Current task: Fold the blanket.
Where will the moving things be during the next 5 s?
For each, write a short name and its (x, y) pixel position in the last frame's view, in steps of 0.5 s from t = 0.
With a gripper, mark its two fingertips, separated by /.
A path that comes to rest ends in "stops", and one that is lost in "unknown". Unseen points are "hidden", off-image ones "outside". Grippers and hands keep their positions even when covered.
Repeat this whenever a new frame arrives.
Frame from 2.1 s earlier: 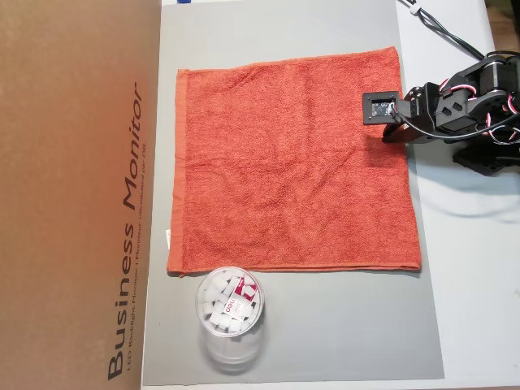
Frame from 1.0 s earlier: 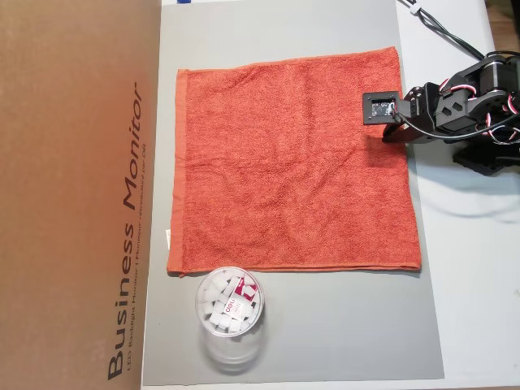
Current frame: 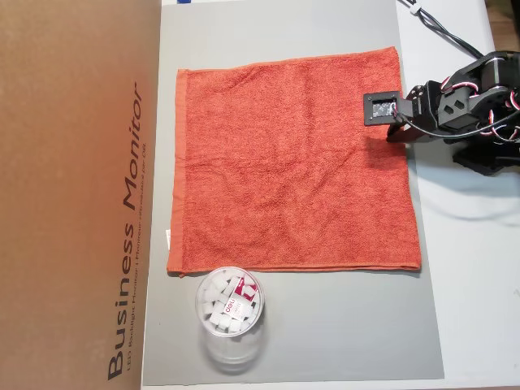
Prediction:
gripper: (387, 138)/(387, 138) (386, 128)/(386, 128) (380, 125)/(380, 125) (380, 126)/(380, 126) (389, 152)/(389, 152) (414, 184)/(414, 184) (428, 207)/(408, 200) (446, 220)/(421, 217) (435, 240)/(411, 238) (442, 261)/(418, 262) (433, 267)/(410, 267)

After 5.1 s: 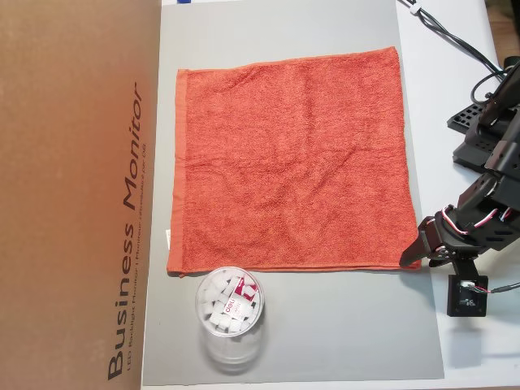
gripper: (428, 268)/(406, 268) (421, 265)/(398, 264) (421, 259)/(399, 257) (420, 256)/(398, 254) (418, 253)/(396, 251) (415, 260)/(400, 259) (414, 259)/(413, 259) (400, 250)/(399, 250) (392, 248)/(392, 248) (406, 254)/(406, 254) (408, 257)/(408, 257)

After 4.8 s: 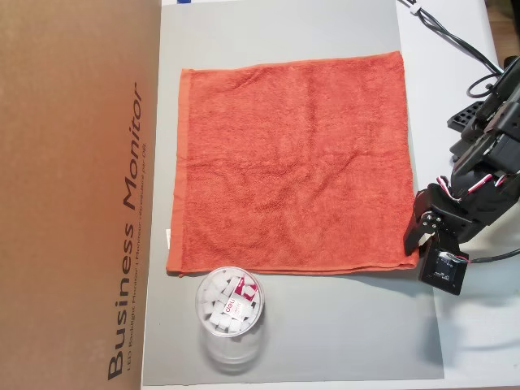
orange towel: (295, 167) (293, 166) (287, 161) (280, 154) (274, 146) (268, 139) (263, 132) (262, 126) (258, 120) (253, 116) (249, 116)
gripper: (410, 259)/(410, 258) (401, 246)/(400, 246) (379, 216)/(379, 216) (357, 190)/(357, 190) (334, 143)/(334, 143) (325, 90)/(325, 89) (318, 49)/(318, 49) (287, 31)/(287, 31) (261, 17)/(261, 17) (235, 13)/(235, 13) (216, 16)/(217, 16)

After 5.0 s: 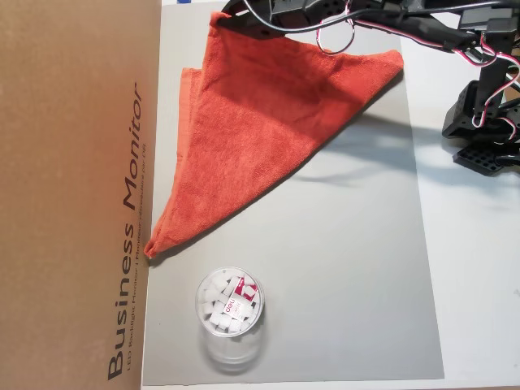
gripper: (216, 16)/(217, 16) (197, 19)/(197, 19) (188, 29)/(188, 29) (186, 39)/(186, 39) (183, 50)/(183, 49) (183, 56)/(187, 49) (177, 70)/(187, 50) (172, 57)/(182, 35) (218, 27)/(228, 12) outside outside

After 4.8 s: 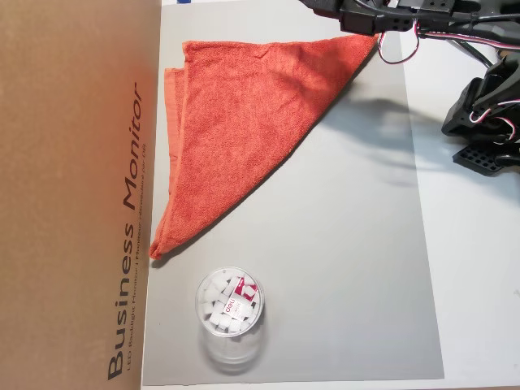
orange towel: (242, 122) (242, 122) (242, 122) (242, 122) (242, 122) (242, 122) (242, 122) (243, 121) (249, 117) (256, 112) (259, 109)
gripper: outside outside/(318, 1) (357, 11)/(372, 21) (373, 40)/(388, 49) (361, 28)/(375, 33) (365, 44)/(379, 47) (356, 40)/(370, 42) (354, 49)/(368, 51) (350, 46)/(356, 46) (355, 42)/(356, 42) (373, 31)/(374, 31)

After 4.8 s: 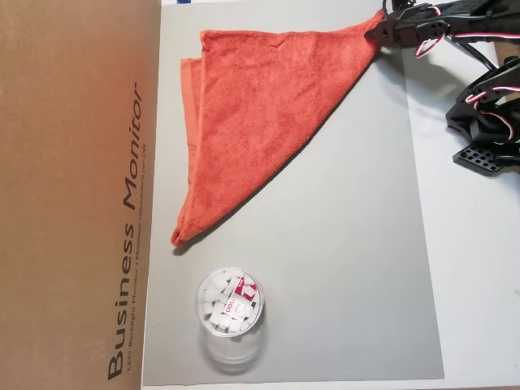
orange towel: (259, 110) (258, 109) (256, 109) (254, 108) (248, 113) (242, 119) (238, 125) (237, 134) (233, 136) (230, 141) (227, 145)
gripper: (368, 33)/(369, 33) (371, 18)/(372, 18) outside outside outside (262, 5)/(262, 5) (239, 57)/(239, 56) (214, 95)/(215, 95) (196, 139)/(196, 138) (185, 176)/(185, 174) (193, 213)/(192, 212)

